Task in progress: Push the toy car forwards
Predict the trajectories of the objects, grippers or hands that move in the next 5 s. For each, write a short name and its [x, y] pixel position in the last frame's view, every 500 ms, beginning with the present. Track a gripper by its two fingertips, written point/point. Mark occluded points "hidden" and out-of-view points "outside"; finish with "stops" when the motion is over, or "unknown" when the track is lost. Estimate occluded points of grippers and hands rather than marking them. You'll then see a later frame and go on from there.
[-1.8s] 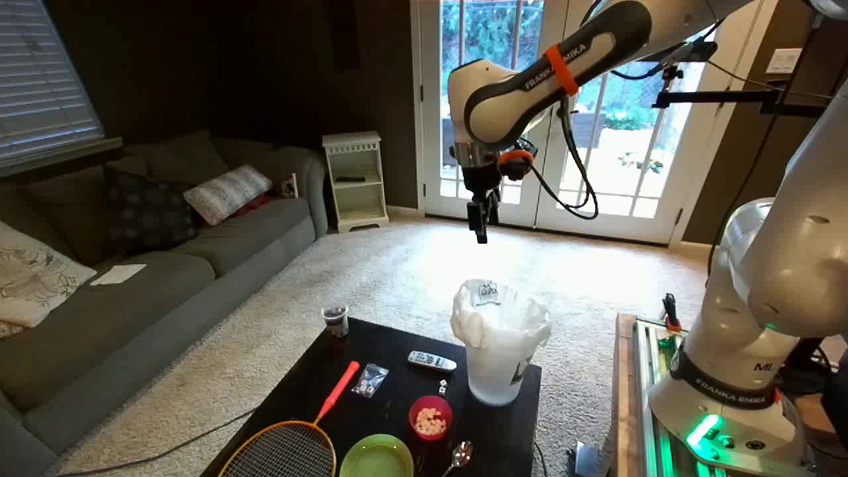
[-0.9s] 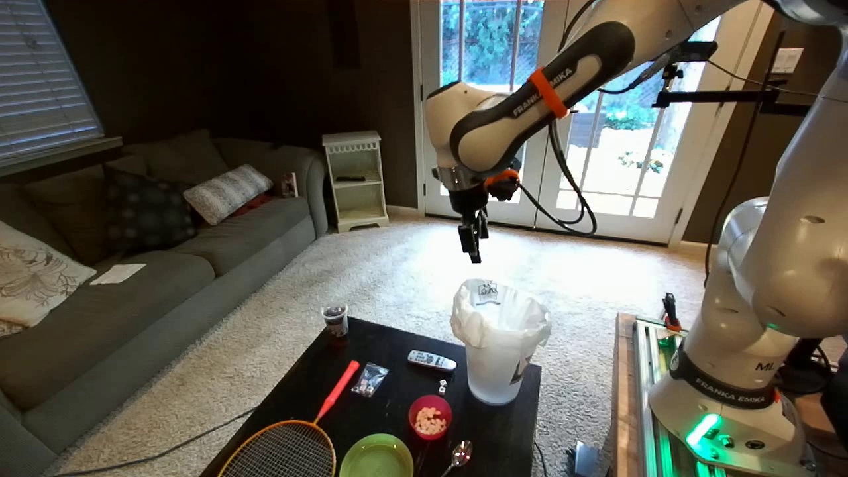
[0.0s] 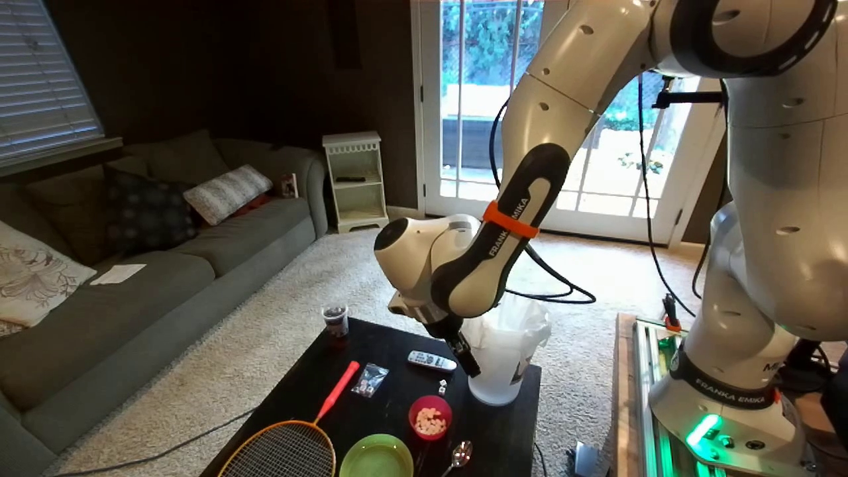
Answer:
gripper: [458, 341]/[474, 371] [457, 340]/[473, 370] [460, 407]/[482, 439] [460, 461]/outside [460, 461]/outside [463, 473]/outside outside outside outside outside outside

